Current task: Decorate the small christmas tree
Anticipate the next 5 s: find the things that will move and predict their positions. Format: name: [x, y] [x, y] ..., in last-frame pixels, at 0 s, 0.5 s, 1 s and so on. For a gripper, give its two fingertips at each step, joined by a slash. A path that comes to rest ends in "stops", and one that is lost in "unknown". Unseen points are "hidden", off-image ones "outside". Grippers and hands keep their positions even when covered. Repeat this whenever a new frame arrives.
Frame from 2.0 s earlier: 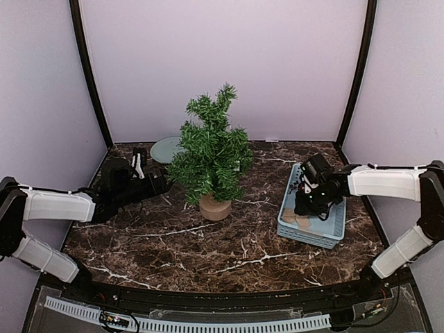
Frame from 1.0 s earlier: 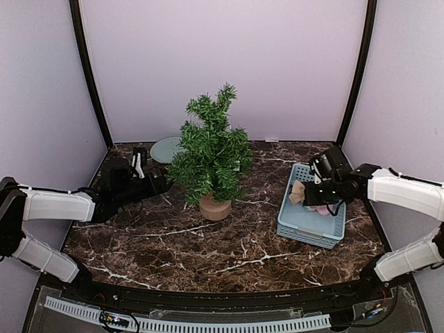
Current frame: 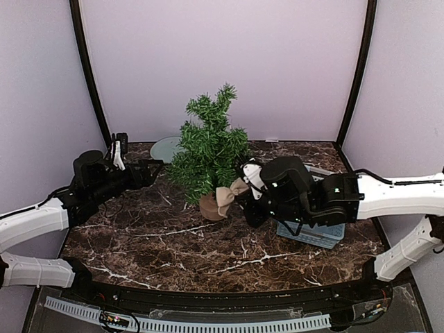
beige fabric bow: [231, 195] [230, 194] [229, 192] [228, 191] [227, 193] [225, 196] [236, 188] [221, 182] [219, 177] [214, 180] [208, 177]
robot's left gripper: [145, 165]/[162, 163] [149, 169]/[165, 168] [149, 169]/[166, 168] [147, 170]/[165, 169] [148, 170]/[165, 169] [148, 169]/[164, 169] [148, 166]/[162, 168] [173, 174]/[180, 187] [198, 181]/[203, 193] [201, 181]/[204, 186] [195, 178]/[195, 178]
robot's right gripper: [238, 197]/[238, 197] [241, 203]/[241, 203] [233, 190]/[234, 190] [238, 196]/[238, 196] [236, 199]/[236, 199] [227, 191]/[228, 191] [243, 193]/[244, 193] [229, 186]/[230, 185] [229, 179]/[230, 178] [220, 182]/[221, 182] [230, 197]/[248, 183]

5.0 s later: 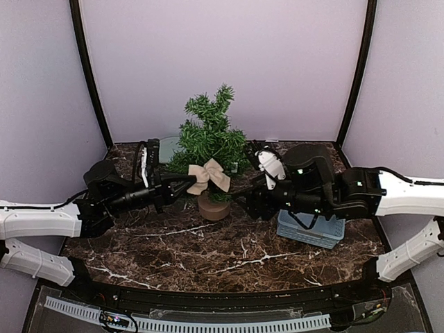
beige fabric bow: [208, 177] [205, 194] [201, 203] [200, 209] [202, 202] [195, 195] [194, 185] [196, 178] [198, 179] stops
robot's left gripper: [194, 177]/[194, 178] [193, 193]/[193, 193] [189, 203]/[189, 203] [185, 210]/[185, 210] [189, 200]/[188, 201] [184, 186]/[184, 186] [182, 179]/[182, 179] [184, 172]/[184, 172] [179, 171]/[186, 174] [170, 171]/[179, 174] [177, 175]/[182, 178]
robot's right gripper: [233, 195]/[251, 182] [225, 198]/[237, 186] [218, 208]/[227, 193] [214, 213]/[214, 202] [215, 200]/[215, 200] [206, 190]/[206, 190] [208, 178]/[209, 178] [211, 176]/[212, 176] [209, 181]/[220, 179] [214, 183]/[227, 180] [210, 185]/[219, 182]

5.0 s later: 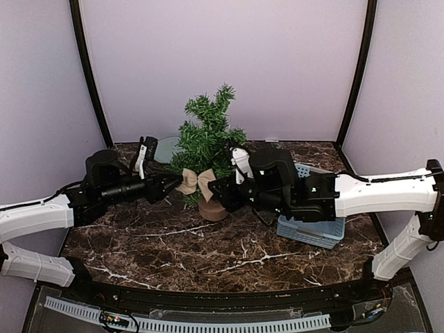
pink pom-pom ornament: hidden hidden [324, 207] [324, 207] [324, 207] [324, 207] [324, 204] [325, 194] [326, 185] [299, 147] [264, 132]
robot's left gripper: [177, 175]/[182, 178] [185, 179]/[189, 181] [187, 176]/[193, 179] [176, 166]/[184, 171] [168, 177]/[177, 182] [167, 175]/[176, 179] [167, 175]/[176, 179] [166, 174]/[176, 178] stops
robot's right gripper: [209, 185]/[218, 181] [201, 185]/[206, 183] [204, 190]/[214, 187] [209, 182]/[223, 176] [272, 167]/[285, 167] [314, 187]/[325, 188] [318, 199]/[329, 199] [322, 201]/[328, 201] [328, 182]/[328, 182] [304, 138]/[305, 138] [267, 123]/[267, 123]

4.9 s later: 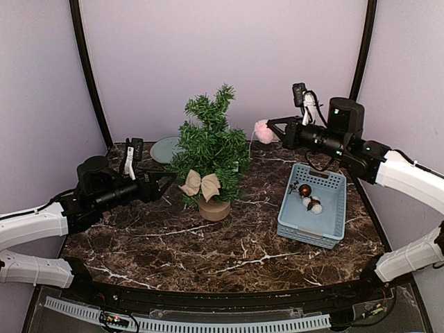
pink pom-pom ornament: [264, 131] [260, 137] [239, 123] [219, 113] [205, 113] [206, 110] [223, 107] [225, 115] [222, 128] [251, 97] [248, 95]
robot's left gripper: [164, 172]/[175, 175] [164, 171]/[175, 175] [166, 160]/[173, 175] [187, 155]/[192, 172] [190, 153]/[193, 166] [185, 152]/[185, 152] [187, 113]/[187, 114] [194, 115]/[194, 115] [180, 128]/[181, 128] [200, 87]/[200, 87] [218, 74]/[219, 74]
robot's right gripper: [269, 123]/[269, 123] [265, 129]/[265, 129] [254, 118]/[254, 118] [223, 101]/[223, 101] [212, 101]/[212, 101] [212, 99]/[212, 99] [226, 99]/[227, 99] [238, 102]/[239, 102] [225, 121]/[225, 121] [255, 94]/[255, 94] [251, 87]/[252, 87]

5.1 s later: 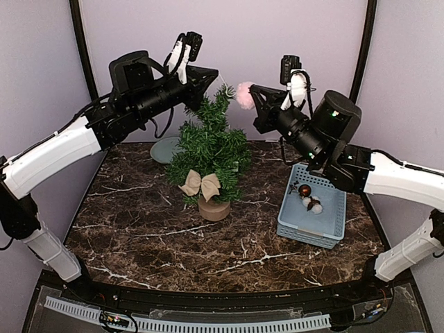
pink pom-pom ornament: [246, 95] [248, 90] [247, 90] [246, 92] [244, 94] [244, 93] [243, 94] [243, 94] [243, 95] [240, 102] [230, 114]
robot's left gripper: [216, 73]/[217, 73] [212, 65]/[212, 65] [210, 77]/[211, 78] [221, 103]/[222, 103] [234, 100]/[235, 100] [240, 87]/[240, 88] [235, 76]/[235, 76] [227, 75]/[227, 75] [223, 93]/[223, 93] [216, 89]/[217, 89] [210, 92]/[218, 95]
robot's right gripper: [251, 88]/[252, 88] [262, 75]/[263, 75] [250, 85]/[251, 84] [249, 86]/[250, 86] [248, 86]/[249, 86] [248, 87]/[248, 87] [247, 88]/[248, 88] [247, 88]/[247, 88] [247, 88]/[247, 88] [245, 96]/[246, 96] [240, 100]/[247, 99]

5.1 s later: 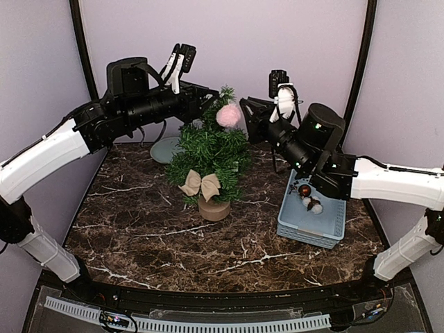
robot's left gripper: [208, 91]/[217, 94] [184, 92]/[202, 99] [152, 138]/[171, 142] [145, 179]/[159, 176] [161, 200]/[172, 196] [180, 206]/[189, 201] [197, 209]/[204, 205] [200, 207]/[205, 204] stops
robot's right gripper: [241, 101]/[248, 100] [263, 108]/[280, 107] [280, 144]/[295, 144] [254, 173]/[265, 173] [238, 179]/[245, 181] [224, 180]/[231, 182] [222, 188]/[226, 189] [221, 191]/[225, 192] [226, 190]/[230, 191] [223, 187]/[227, 188] [226, 191]/[228, 191]

